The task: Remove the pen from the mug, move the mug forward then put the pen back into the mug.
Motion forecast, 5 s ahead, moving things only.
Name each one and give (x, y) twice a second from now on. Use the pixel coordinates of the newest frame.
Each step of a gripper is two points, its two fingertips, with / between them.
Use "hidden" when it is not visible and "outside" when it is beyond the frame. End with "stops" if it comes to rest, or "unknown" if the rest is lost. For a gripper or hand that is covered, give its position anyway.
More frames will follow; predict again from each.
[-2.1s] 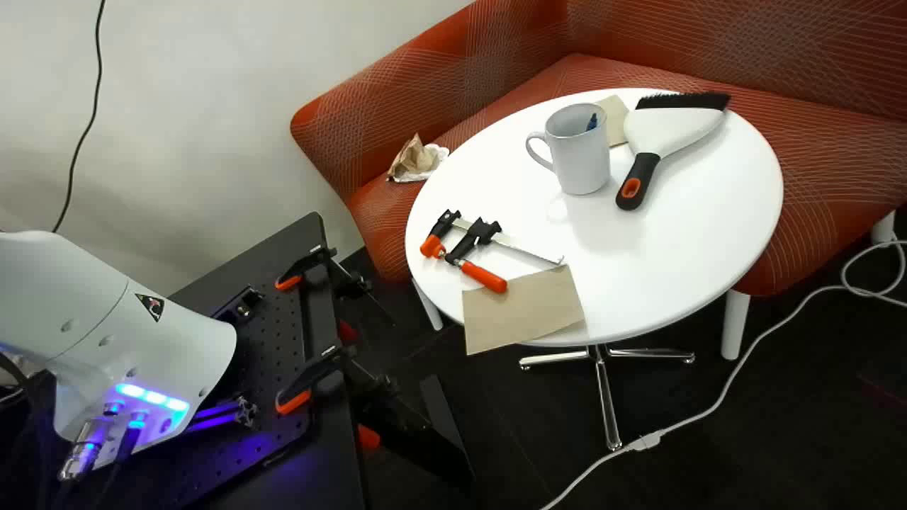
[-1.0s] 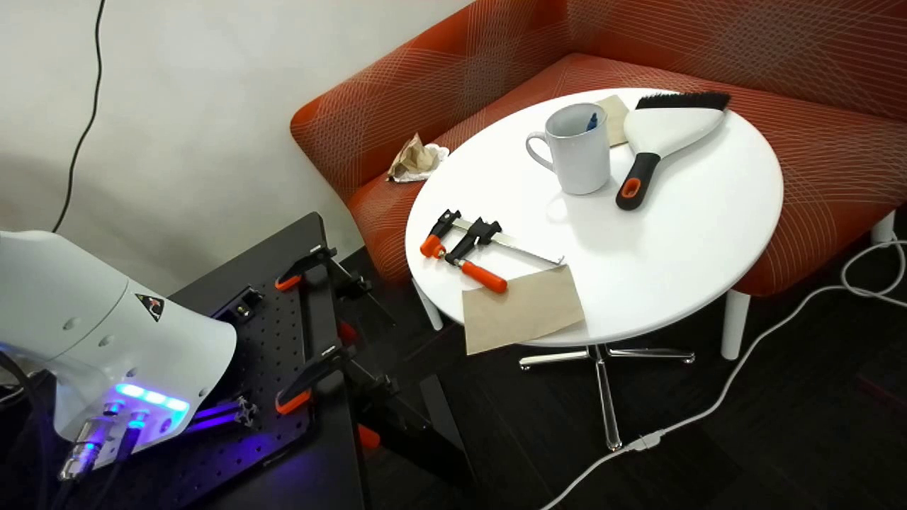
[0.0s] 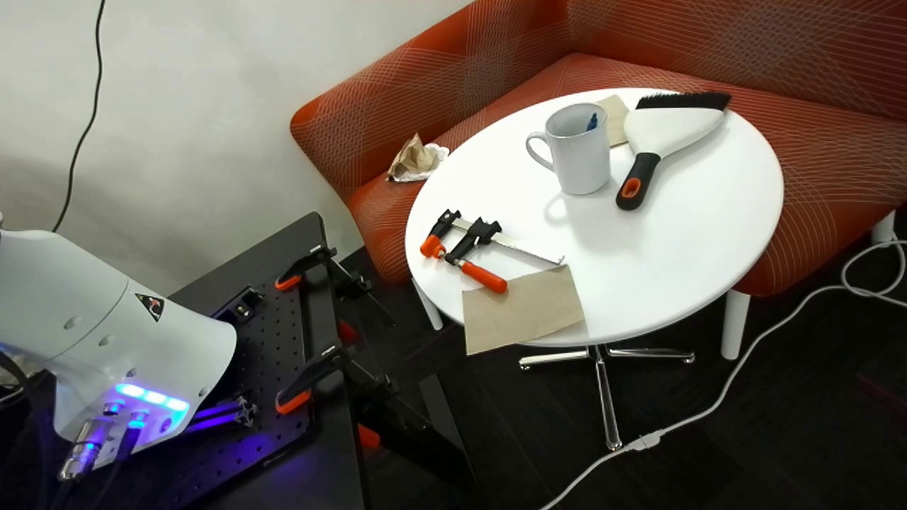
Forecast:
gripper: outside outside outside (482, 16)/outside (487, 62)/(515, 27) (491, 61)/(519, 27) (515, 80)/(544, 47) (539, 100)/(567, 69) (556, 112)/(571, 95) (562, 117)/(579, 98) (567, 124)/(580, 110)

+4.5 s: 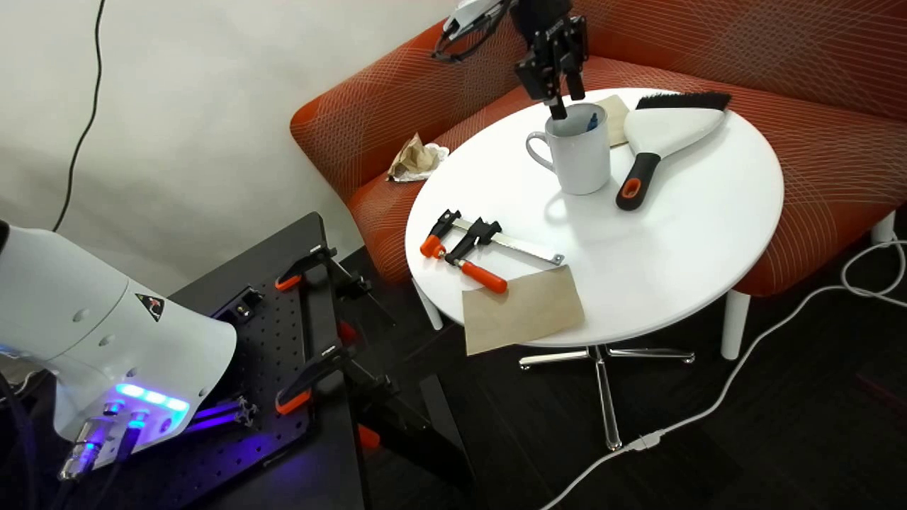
blue pen: (582, 147) (582, 147) (582, 147) (582, 147) (583, 144) (583, 119) (569, 90) (533, 66) (496, 41) (488, 77) (492, 104)
gripper: (562, 116)/(578, 98) (567, 123)/(580, 109) (577, 136)/(590, 123) (584, 143)/(595, 131) (591, 138)/(596, 133) (586, 118)/(591, 113) (565, 73)/(570, 68) (525, 19)/(531, 13) (488, 24)/(492, 20) (484, 68)/(486, 65) (495, 105)/(495, 102)

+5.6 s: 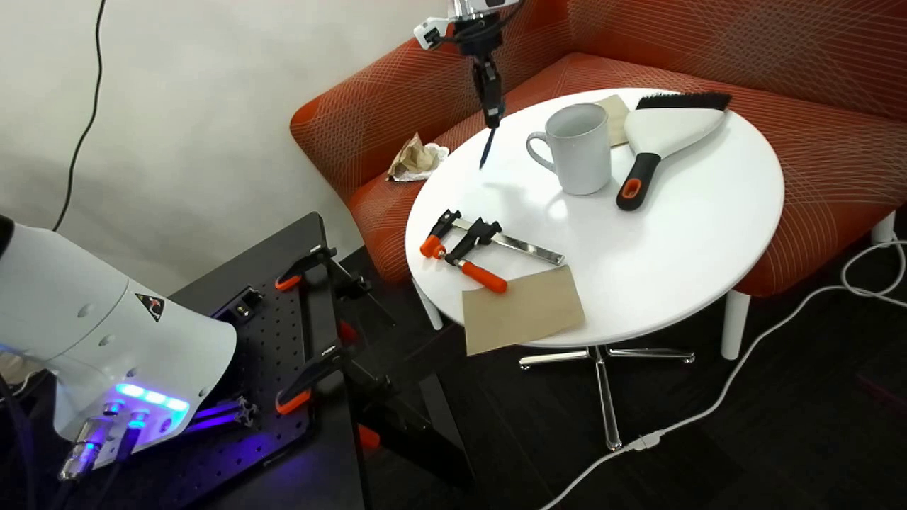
blue pen: (492, 133) (504, 157) stops
gripper: (494, 126)/(492, 123) (506, 111)/(499, 102) (511, 62)/(507, 51) (527, 41)/(525, 23) (544, 61)/(542, 31) (555, 102)/(554, 64) (565, 140)/(564, 102) (575, 150)/(573, 113) (578, 156)/(577, 118) (585, 167)/(583, 129) (591, 176)/(589, 149)

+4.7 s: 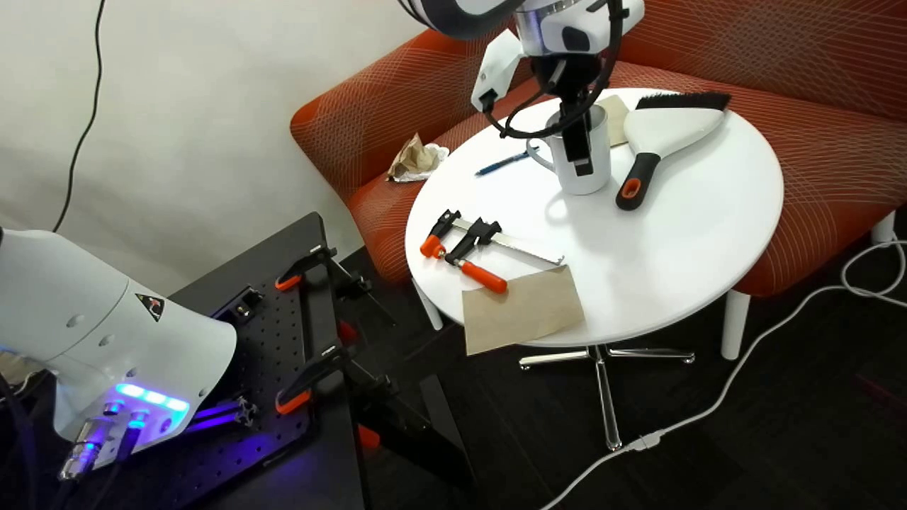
white mug: (575, 147) (578, 148) (584, 149) (590, 149) (609, 150) (634, 161) (647, 182) (652, 193) (655, 196) stops
gripper: (587, 171)/(585, 134) (592, 175)/(591, 155) (592, 166)/(592, 162) (595, 170)/(595, 166) (604, 172)/(604, 167) (628, 191)/(630, 186) (639, 213)/(642, 208) (643, 228)/(646, 222) (647, 227)/(657, 202) (631, 205)/(659, 151) (581, 156)/(598, 109)

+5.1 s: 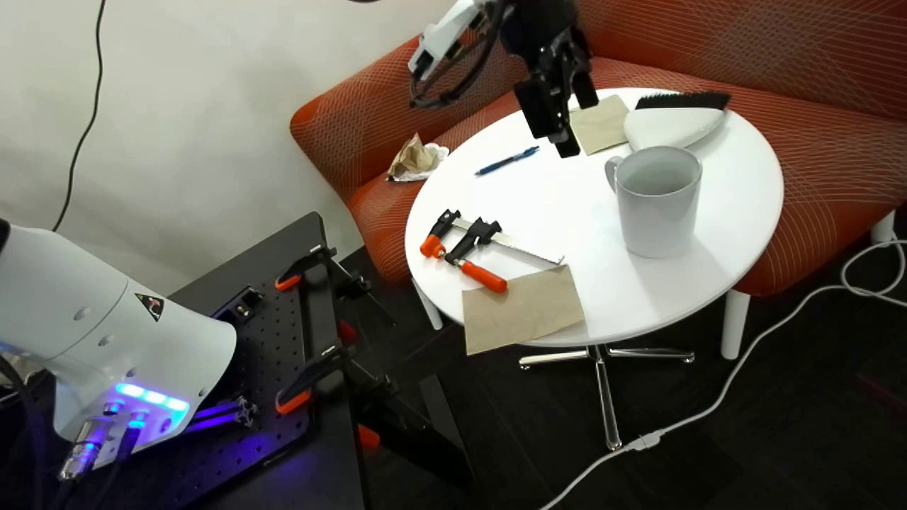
gripper: (573, 151)/(588, 105) (533, 130)/(534, 101) (498, 141)/(491, 120) (491, 140)/(478, 123) (495, 135)/(480, 118) (499, 133)/(483, 116) (499, 146)/(484, 129) (507, 155)/(491, 137) (517, 155)/(501, 136) (525, 158)/(509, 138) (527, 161)/(517, 149)

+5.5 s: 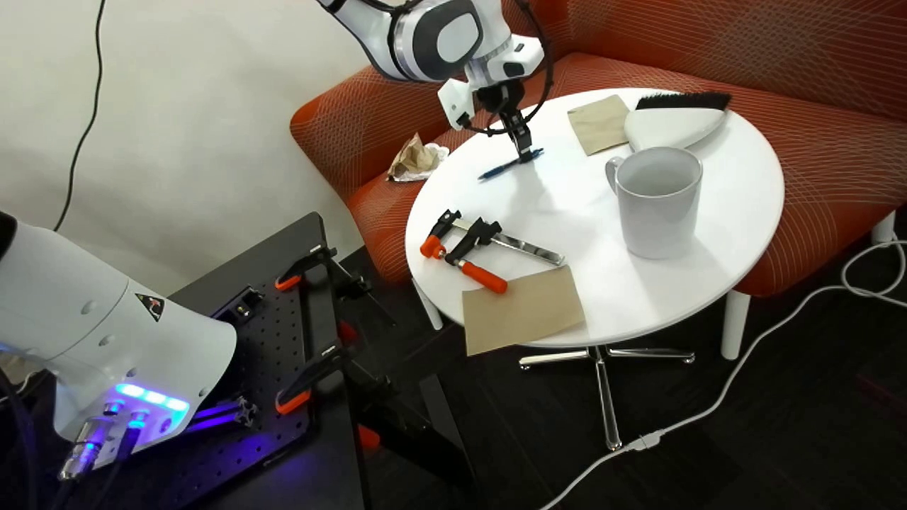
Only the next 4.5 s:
blue pen: (512, 164) (501, 138) (490, 111) (481, 86) (488, 88) (534, 82) (584, 70) (616, 57) (639, 46) (656, 48)
gripper: (527, 158)/(525, 155) (527, 138)/(525, 135) (519, 100)/(517, 97) (503, 75)/(500, 72) (506, 77)/(503, 74) (555, 73)/(554, 69) (606, 55)/(606, 51) (637, 39)/(640, 34) (650, 22)/(657, 16) (664, 16)/(673, 9)

